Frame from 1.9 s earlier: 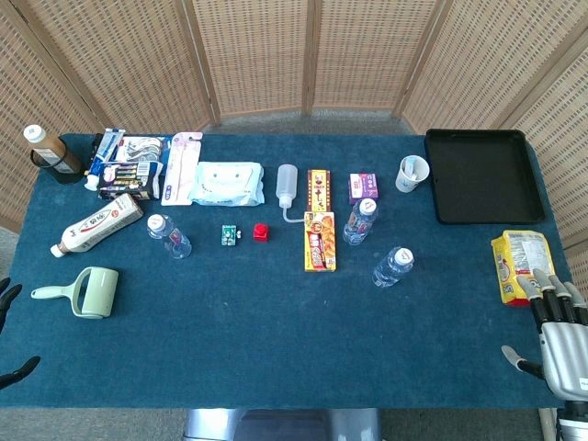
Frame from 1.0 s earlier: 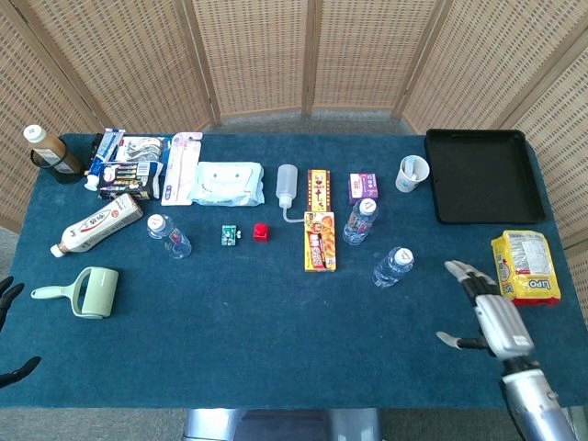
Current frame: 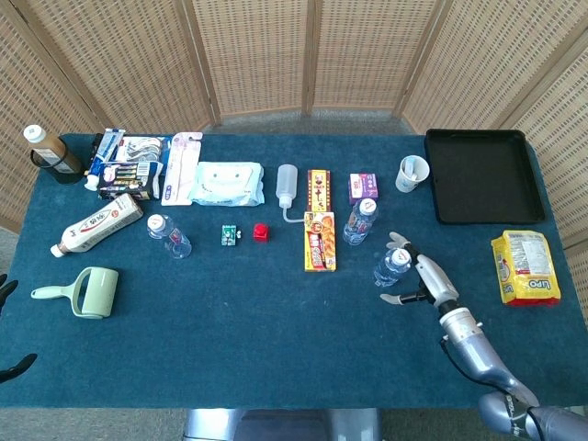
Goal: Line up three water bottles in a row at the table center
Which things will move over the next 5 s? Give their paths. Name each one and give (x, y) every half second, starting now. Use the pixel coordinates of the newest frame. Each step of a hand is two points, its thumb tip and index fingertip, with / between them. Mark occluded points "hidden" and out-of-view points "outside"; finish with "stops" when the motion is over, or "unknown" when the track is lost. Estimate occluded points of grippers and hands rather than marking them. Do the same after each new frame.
clear water bottle with white cap: (391, 267) (397, 279) (375, 288) (326, 286) (286, 283) (269, 278) (272, 278) (279, 280) stops
left robot hand: (37, 355)/(17, 281) (38, 355)/(19, 280) (42, 356)/(26, 282) (43, 359)/(29, 284) (45, 361)/(33, 285) (49, 360)/(38, 285) (48, 359)/(37, 284) (47, 359)/(36, 284) (49, 359)/(38, 284) (51, 359)/(42, 284) (53, 358)/(45, 283)
right robot hand: (380, 296)/(390, 233) (377, 289)/(379, 261) (356, 300)/(357, 274) (309, 302)/(308, 276) (272, 301)/(269, 275) (256, 295)/(252, 268) (259, 294)/(249, 255) (271, 292)/(261, 228) (327, 263)/(330, 194) (369, 245)/(381, 179) (366, 248)/(378, 192)

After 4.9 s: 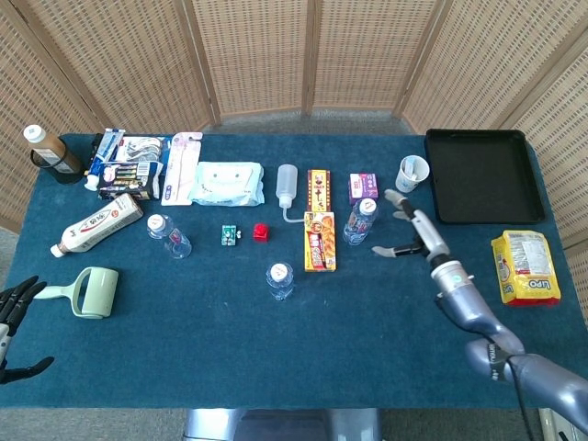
clear water bottle with white cap: (360, 221) (355, 220) (360, 225) (364, 229) (359, 257) (346, 278) (343, 279) (343, 276) (340, 276) (335, 278) (333, 278)
left robot hand: (53, 358)/(46, 283) (51, 359)/(43, 283) (55, 361)/(49, 285) (58, 363)/(53, 287) (60, 365)/(56, 289) stops
right robot hand: (372, 249)/(385, 192) (340, 245)/(350, 191) (345, 237)/(352, 207) (348, 237)/(354, 217) (343, 269)/(345, 246) (331, 293)/(331, 269) (328, 294)/(329, 269) (329, 292)/(331, 267) (325, 293)/(323, 254) (325, 292)/(319, 244) (331, 295)/(326, 234)

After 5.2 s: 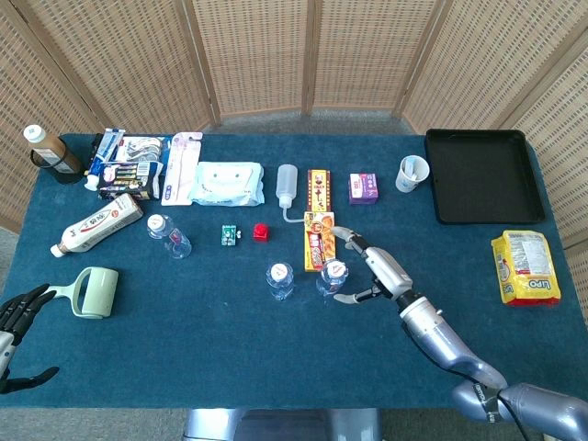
clear water bottle with white cap: (170, 236) (170, 236) (170, 236) (170, 236) (170, 236) (170, 236) (170, 236) (170, 234) (180, 243) (210, 264) (231, 274)
left robot hand: (59, 368)/(55, 291) (51, 368)/(45, 290) (49, 334)/(38, 258) (85, 293)/(74, 220) (124, 269)/(115, 202) (162, 262)/(152, 199) (175, 250)/(163, 196) (177, 247)/(176, 220) (185, 257)/(189, 229) (212, 280)/(223, 252) (232, 290)/(245, 264)
right robot hand: (334, 297)/(329, 229) (376, 288)/(379, 214) (430, 297)/(435, 225) (481, 319)/(495, 251) (493, 326)/(509, 258) stops

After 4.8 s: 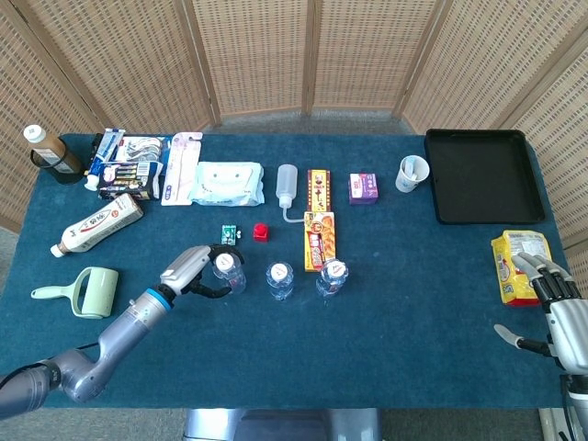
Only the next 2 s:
left robot hand: (231, 289)/(243, 262) (233, 292)/(246, 266) (237, 296)/(249, 271) (234, 298)/(247, 254) (195, 295)/(209, 235)

